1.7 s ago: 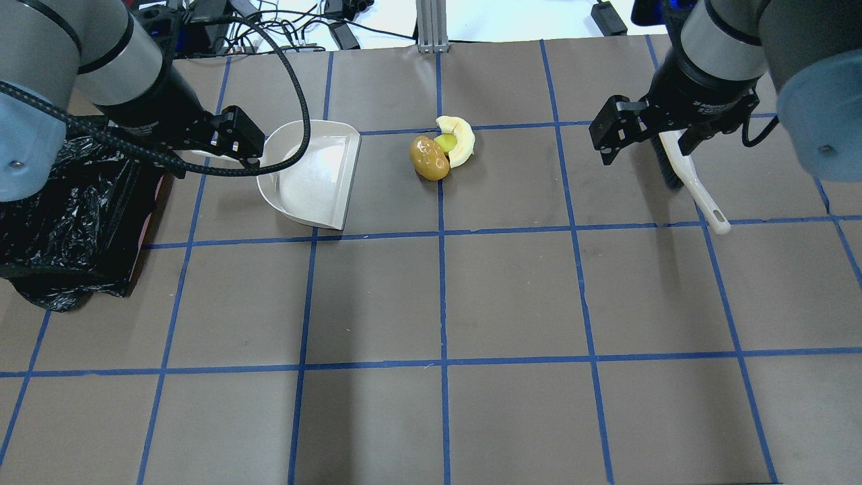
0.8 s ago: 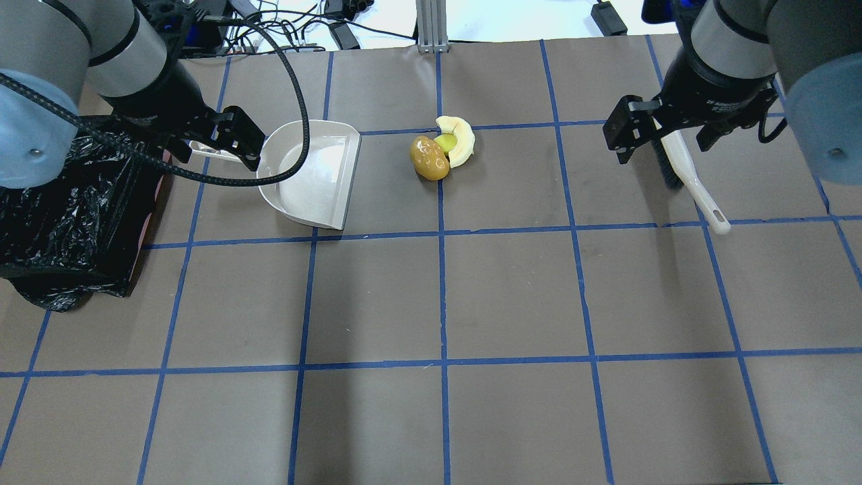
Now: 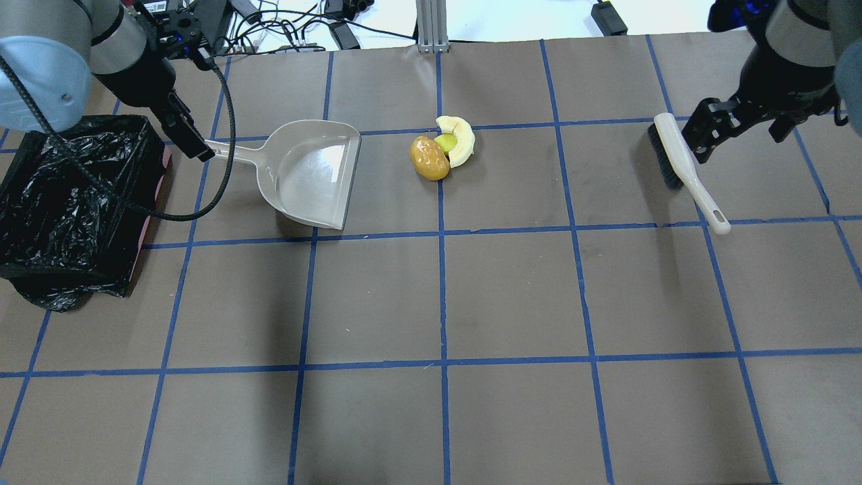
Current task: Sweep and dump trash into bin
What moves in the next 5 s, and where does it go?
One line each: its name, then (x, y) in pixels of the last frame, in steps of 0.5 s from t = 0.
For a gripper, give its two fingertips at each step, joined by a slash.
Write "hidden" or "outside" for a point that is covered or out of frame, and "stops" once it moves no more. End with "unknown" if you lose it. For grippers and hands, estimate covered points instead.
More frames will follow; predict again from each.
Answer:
white hand brush with black bristles: (683, 166) (683, 166) (683, 166) (683, 166) (683, 166) (683, 166) (683, 166) (683, 166) (679, 160) (674, 152) (669, 144)
robot's left gripper: (187, 118)/(211, 157) (198, 108)/(195, 151) (216, 126)/(205, 165) (220, 125)/(210, 163) (224, 126)/(214, 163) (226, 130)/(217, 166) (224, 138)/(216, 170) (222, 143)/(216, 168) stops
robot's right gripper: (699, 157)/(769, 138) (720, 177)/(777, 162) (728, 184)/(783, 182) (700, 187)/(753, 185) (690, 197)/(737, 188) (684, 209)/(724, 202) (686, 210)/(718, 204) (688, 210)/(717, 205) (695, 211)/(709, 209) (699, 209)/(712, 207) (683, 189)/(697, 187)

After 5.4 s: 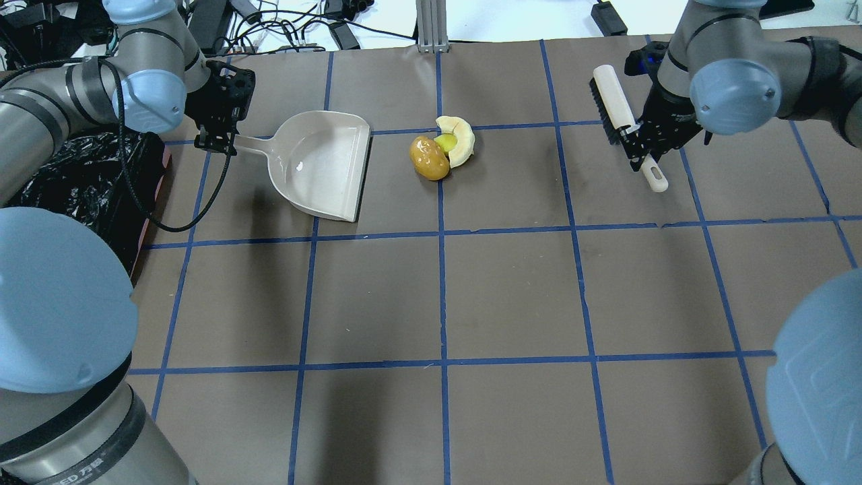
white dustpan: (315, 162) (322, 165) (325, 163) (326, 160) stops
white hand brush with black bristles: (622, 121) (564, 126) (524, 136) (496, 146) (481, 152) (454, 157) (426, 160) (399, 162) (376, 159) (353, 157) (338, 150)
golden-brown toy potato: (428, 158) (428, 158) (428, 158) (427, 158) (424, 159) (405, 162) (385, 165) (368, 168) (360, 171) (353, 173) (344, 175)
pale curved bread piece: (459, 140) (459, 140) (459, 140) (458, 140) (453, 140) (433, 142) (409, 144) (391, 147) (384, 153) (377, 159) (371, 161)
yellow-green sponge: (446, 141) (446, 141) (446, 141) (445, 142) (441, 144) (422, 146) (400, 148) (385, 150) hidden hidden (364, 149)
robot's left gripper: (236, 141)/(232, 154) (243, 142)/(239, 155) (247, 141)/(243, 154) (248, 140)/(245, 153) stops
robot's right gripper: (636, 168)/(649, 165) (568, 171)/(582, 169) (520, 178)/(534, 178) (494, 189)/(508, 189) (478, 198)/(491, 198) (451, 208)/(465, 209) (421, 208)/(435, 210) (388, 211)/(401, 214) (355, 209)/(369, 213) (324, 200)/(337, 206) (303, 185)/(316, 193)

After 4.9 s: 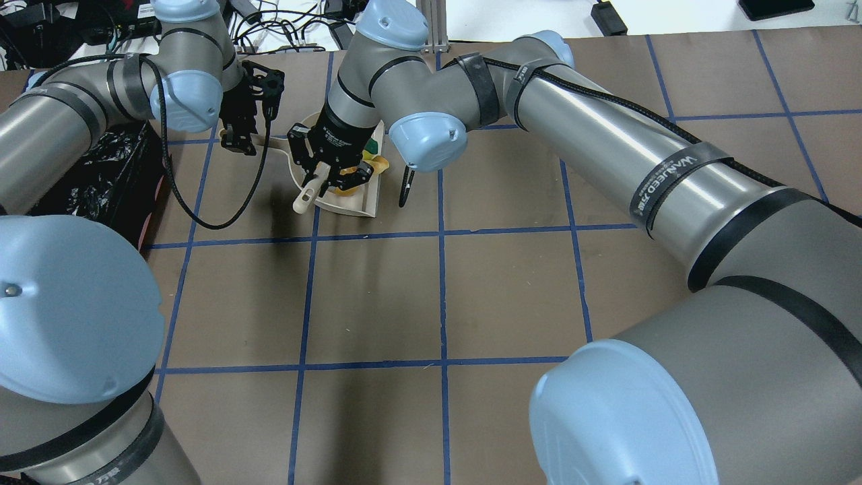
white dustpan: (333, 159) (334, 159) (334, 159) (335, 160) (336, 160) (338, 160) (336, 155) (317, 144) (272, 134) (211, 127) (144, 128)
white hand brush with black bristles: (342, 150) (328, 152) (316, 149) (309, 137) (319, 135) (351, 138) (409, 133) (501, 121) (585, 121) (643, 136) (686, 149)
golden-brown toy potato: (345, 175) (342, 175) (342, 176) (341, 175) (342, 177) (345, 178) (343, 171) (322, 160) (277, 151) (215, 145) (147, 150)
pale curved bread piece: (373, 160) (366, 162) (363, 159) (367, 156) (369, 161) (373, 162) (371, 155) (352, 143) (309, 132) (249, 123) (182, 125)
yellow-green sponge: (368, 148) (354, 149) (346, 153) (337, 147) (354, 135) (375, 142) (373, 139) (352, 126) (308, 113) (246, 102) (177, 102)
robot's left gripper: (254, 141)/(251, 154) (255, 140)/(252, 153) (256, 140)/(253, 153) (256, 142)/(254, 155) (258, 142)/(255, 156) (260, 142)/(257, 156) (262, 141)/(259, 155) (240, 135)/(238, 149) (193, 128)/(191, 142) (127, 129)/(125, 144) (42, 137)/(40, 153)
robot's right gripper: (307, 186)/(321, 194) (285, 187)/(298, 197) (264, 181)/(277, 192) (253, 164)/(266, 176) (267, 165)/(280, 177) (301, 171)/(314, 181) (370, 178)/(384, 185) (480, 169)/(496, 172) (592, 158)/(608, 159) (667, 172)/(682, 173) (694, 195)/(709, 196)

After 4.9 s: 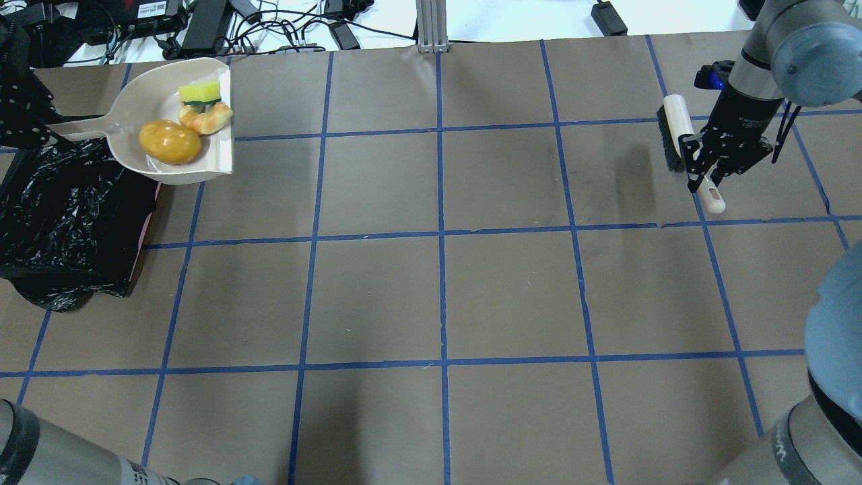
white dustpan: (166, 121) (84, 148) (17, 179) (3, 200) (3, 203) (6, 205) (7, 208) (6, 209) (18, 196) (64, 166) (177, 135)
white hand brush with black bristles: (686, 147) (689, 153) (690, 158) (687, 158) (687, 158) (686, 167) stops
golden-brown toy potato: (170, 141) (82, 172) (11, 206) (0, 224) (0, 226) (2, 224) (29, 229) (59, 242) (53, 248) stops
pale curved bread piece: (205, 117) (120, 145) (47, 180) (23, 202) (20, 207) (31, 207) (38, 206) hidden hidden hidden hidden
yellow-green sponge: (201, 94) (113, 123) (42, 156) (21, 178) (20, 183) (34, 185) (43, 186) hidden hidden hidden hidden
robot's left gripper: (69, 133)/(68, 149) outside outside outside outside outside outside outside outside outside (78, 97)/(70, 113)
robot's right gripper: (692, 190)/(707, 191) (697, 200)/(711, 201) (699, 200)/(714, 200) (697, 201)/(712, 200) (697, 201)/(712, 201) (694, 201)/(715, 200) (689, 199)/(722, 197) (693, 173)/(746, 171) (704, 141)/(764, 140) (697, 128)/(764, 126) (634, 137)/(701, 127)

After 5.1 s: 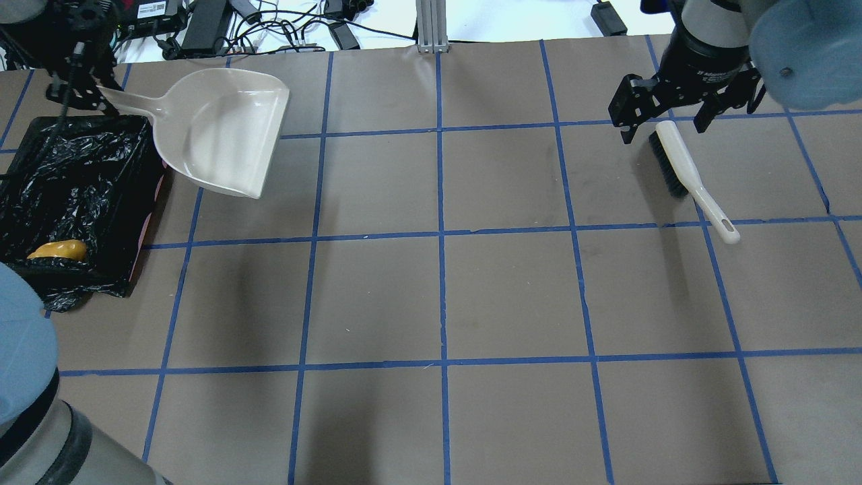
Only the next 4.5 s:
white dustpan: (217, 128) (280, 141) (297, 154) (297, 162) (303, 166) stops
robot's left gripper: (118, 99)/(111, 115) (202, 125)/(198, 139) (218, 138)/(215, 151) (223, 141)/(219, 157) (219, 124)/(211, 155) (206, 102)/(202, 136) (202, 92)/(216, 125) (212, 123)/(253, 142) (207, 147)/(261, 149) (193, 135)/(258, 137)
robot's right gripper: (628, 138)/(695, 129) (607, 141)/(673, 133) (603, 145)/(668, 137) (605, 149)/(671, 141) stops

